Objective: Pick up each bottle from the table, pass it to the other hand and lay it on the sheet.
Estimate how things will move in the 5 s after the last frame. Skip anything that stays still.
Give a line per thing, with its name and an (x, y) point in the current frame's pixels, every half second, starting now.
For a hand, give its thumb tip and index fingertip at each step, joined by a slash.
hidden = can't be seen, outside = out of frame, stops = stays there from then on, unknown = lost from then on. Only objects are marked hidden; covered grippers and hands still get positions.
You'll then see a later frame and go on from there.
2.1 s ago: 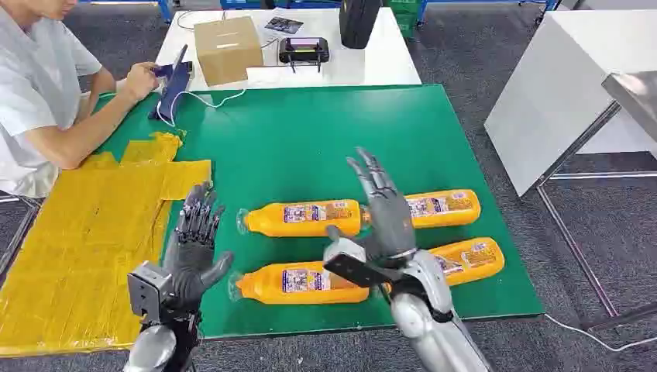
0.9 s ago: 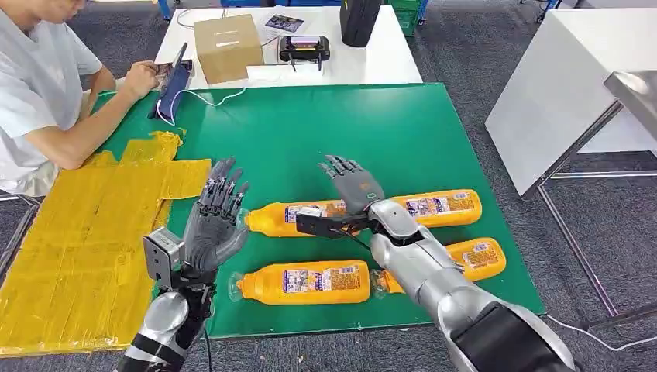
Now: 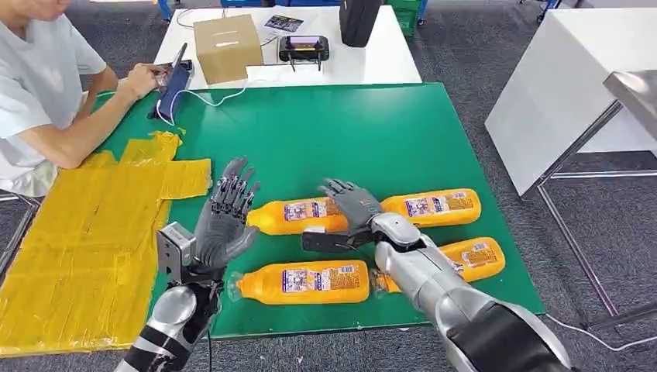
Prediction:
orange detergent bottle: (304, 216) (305, 217) (306, 218) (307, 215) (303, 194) (303, 173) (317, 149) (253, 194) (219, 222) (216, 226) (216, 214)
left robot hand: (255, 230)/(245, 159) (253, 228)/(245, 158) (252, 227)/(245, 157) (252, 230)/(244, 159) (248, 238)/(239, 165) (246, 246)/(235, 171) (251, 251)/(237, 173) (253, 246)/(233, 169) (247, 245)/(232, 167) (245, 246)/(238, 183) (254, 235)/(231, 177)
right robot hand: (324, 226)/(318, 187) (330, 229)/(323, 192) (335, 233)/(328, 197) (338, 233)/(333, 197) (338, 221)/(335, 180) (336, 210)/(339, 165) (328, 204)/(350, 156) (286, 246)/(294, 189) (262, 269)/(265, 210) (263, 274)/(272, 211) (285, 270)/(322, 191)

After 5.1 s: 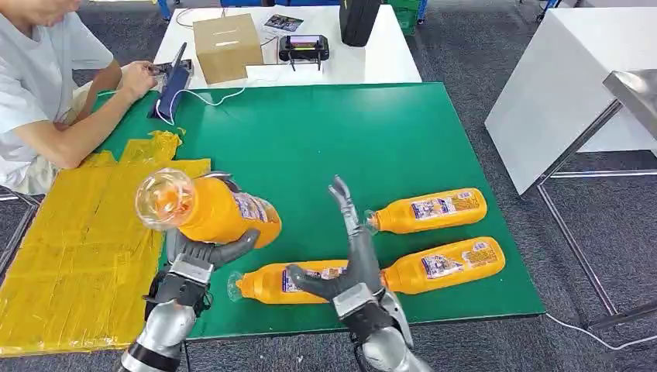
orange detergent bottle: (216, 212) (211, 180) (146, 200) (128, 216) (140, 217) (140, 218) (140, 218) (139, 218) (138, 219) (184, 169) (235, 97)
left robot hand: (256, 233)/(230, 176) (226, 204)/(225, 154) (165, 212)/(163, 174) (147, 223)/(147, 186) (161, 212)/(151, 167) (172, 183)/(125, 127) (169, 175)/(99, 115) (214, 207)/(161, 137) (258, 240)/(224, 159) (280, 251)/(254, 169) (285, 249)/(259, 172)
right robot hand: (289, 269)/(332, 187) (379, 245)/(466, 159) (411, 228)/(512, 144) (407, 220)/(501, 142) (396, 217)/(473, 143) (386, 216)/(431, 147) (414, 209)/(414, 149) (421, 214)/(421, 165) (428, 219)/(427, 182) (436, 223)/(435, 192) (447, 222)/(446, 192)
human hand: (147, 65)/(155, 69) (145, 66)/(154, 70) (144, 66)/(154, 69) (144, 65)/(153, 69) (144, 65)/(153, 69) (146, 65)/(154, 69) (148, 65)/(157, 69) (166, 117)/(182, 123) (184, 170)/(207, 177) (196, 140)/(217, 147) (196, 66)/(208, 69)

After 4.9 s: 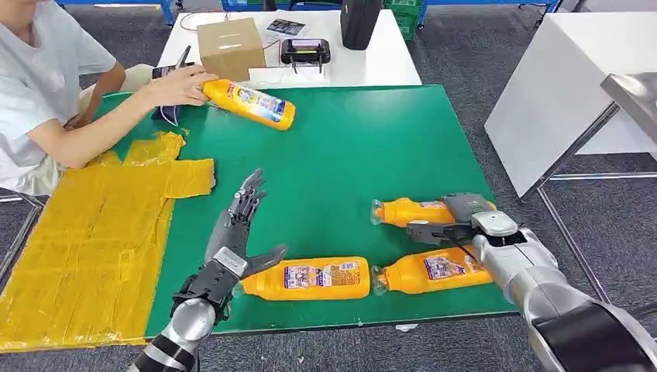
orange detergent bottle: (245, 103) (194, 76) (202, 77) (211, 79) (213, 70) stops
orange detergent bottle: (437, 214) (452, 182) (395, 185) (338, 188) (265, 227) (249, 237) (248, 237) (235, 227) (200, 199) (180, 197) (161, 216)
left robot hand: (284, 248)/(260, 171) (285, 253)/(258, 177) (278, 253)/(248, 178) (271, 253)/(239, 180) (270, 251)/(235, 177) (269, 252)/(244, 194) (265, 251)/(252, 209) (246, 236)/(235, 196) (226, 214)/(215, 170) (211, 215)/(214, 170) (192, 231)/(201, 192)
right robot hand: (443, 226)/(442, 198) (459, 206)/(462, 164) (393, 214)/(409, 177) (327, 222)/(357, 190) (276, 258)/(284, 218) (267, 268)/(268, 224) (267, 268)/(269, 217) (271, 261)/(293, 185) (296, 250)/(341, 172) (298, 255)/(333, 176) (290, 266)/(303, 191)
human hand: (202, 72)/(218, 78) (169, 42)/(168, 31) (185, 63)/(192, 59) (201, 83)/(216, 87) (207, 82)/(224, 87) (174, 71)/(187, 72) (143, 62)/(152, 60) (149, 66)/(161, 64) stops

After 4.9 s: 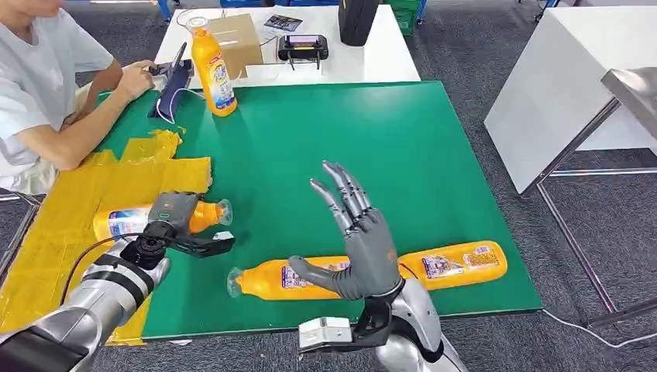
orange detergent bottle: (160, 220) (163, 201) (162, 213) (162, 213) (162, 213) (162, 212) (162, 212) (162, 212) (162, 212) (162, 208) (162, 203)
orange detergent bottle: (303, 282) (303, 282) (303, 282) (303, 272) (303, 263) (319, 233) (346, 189) (302, 207) (258, 225) (240, 233) (239, 235)
orange detergent bottle: (445, 268) (445, 268) (445, 268) (443, 267) (441, 266) (448, 266) (461, 267) stops
left robot hand: (192, 233)/(199, 194) (194, 220)/(206, 184) (222, 226)/(217, 169) (223, 219)/(202, 151) (225, 212)/(188, 133) (231, 223)/(193, 138) (240, 247)/(210, 157) (246, 250)/(223, 158) (251, 253)/(235, 159) (254, 256)/(243, 170) (255, 259)/(247, 189)
right robot hand: (292, 259)/(312, 181) (286, 295)/(265, 229) (301, 301)/(279, 240) (308, 293)/(292, 237) (315, 285)/(305, 233) (333, 260)/(334, 211) (357, 223)/(374, 177) (318, 242)/(329, 192) (279, 261)/(284, 207) (263, 270)/(265, 214) (263, 272)/(263, 216)
human hand: (146, 67)/(156, 65) (149, 67)/(161, 66) (149, 66)/(160, 65) (149, 68)/(161, 67) (150, 70)/(162, 69) (149, 69)/(161, 69) (147, 66)/(158, 67) (137, 49)/(147, 47) (128, 32)/(136, 27) (137, 62)/(148, 58) (159, 124)/(176, 124)

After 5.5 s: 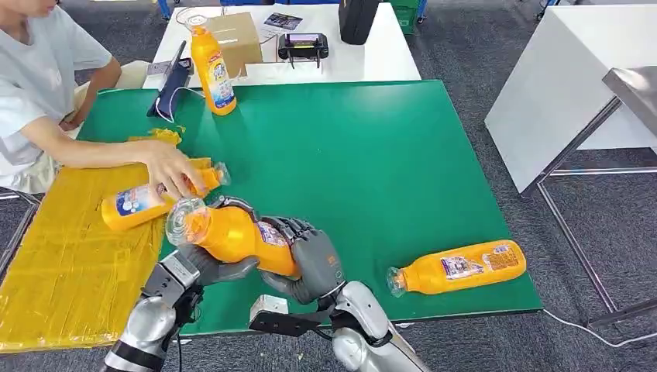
orange detergent bottle: (162, 197) (202, 92) stops
orange detergent bottle: (238, 236) (234, 221) (205, 174) (172, 191) (146, 206) stops
orange detergent bottle: (461, 267) (461, 267) (461, 267) (461, 267) (461, 267) (461, 267) (461, 267) (460, 265) (457, 259) (454, 253) (452, 251)
left robot hand: (256, 261)/(251, 208) (258, 242)/(243, 189) (228, 199)/(237, 152) (198, 210)/(207, 169) (178, 218)/(186, 180) (195, 228)/(195, 171) (219, 240)/(198, 165) (237, 236)/(192, 166) (240, 236)/(195, 167) (243, 237)/(198, 169) (247, 240)/(203, 172)
right robot hand: (263, 274)/(262, 218) (273, 270)/(294, 198) (371, 237)/(472, 175) (366, 231)/(461, 166) (361, 226)/(448, 160) (362, 251)/(408, 185) (401, 292)/(399, 230) (450, 298)/(449, 240) (455, 288)/(457, 235) (461, 277)/(464, 230) (467, 273)/(470, 229)
human hand: (181, 185)/(204, 190) (199, 69)/(210, 79) (202, 71)/(212, 85) (170, 67)/(181, 72) (145, 65)/(156, 62) (148, 65)/(160, 64) (147, 65)/(160, 66) (145, 65)/(156, 67) (145, 67)/(155, 69) stops

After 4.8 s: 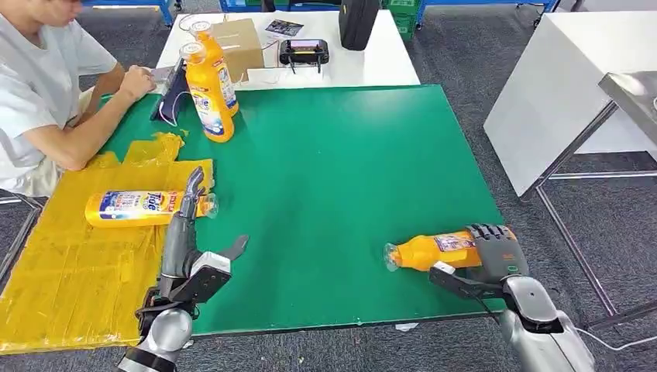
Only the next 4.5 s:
orange detergent bottle: (146, 207) (146, 207) (146, 207) (146, 207) (146, 207) (146, 207) (145, 206) (143, 206) (141, 206) (167, 102)
orange detergent bottle: (453, 250) (438, 230) (429, 207) (380, 203) (336, 216) (293, 230) (254, 232) (221, 214) (189, 197) (130, 178)
left robot hand: (245, 237)/(200, 170) (256, 252)/(217, 180) (275, 265)/(243, 188) (286, 268)/(260, 186) (286, 267)/(267, 189) (286, 267)/(273, 192) (275, 259)/(267, 190) (246, 240)/(242, 181) (218, 221)/(217, 173) (169, 197)/(160, 147)
right robot hand: (464, 271)/(469, 227) (458, 265)/(462, 208) (415, 235)/(453, 197) (356, 225)/(402, 211) (330, 243)/(359, 216) (304, 261)/(317, 221) (297, 267)/(308, 217) (318, 257)/(348, 198) (339, 248)/(388, 180) (366, 249)/(425, 185)
human hand: (145, 70)/(154, 72) (147, 69)/(160, 71) (145, 68)/(155, 69) (145, 68)/(158, 69) (146, 68)/(159, 68) (147, 68)/(160, 67) (151, 86)/(165, 84) (157, 131)/(173, 130) (164, 176)/(182, 176) (167, 63)/(177, 73)

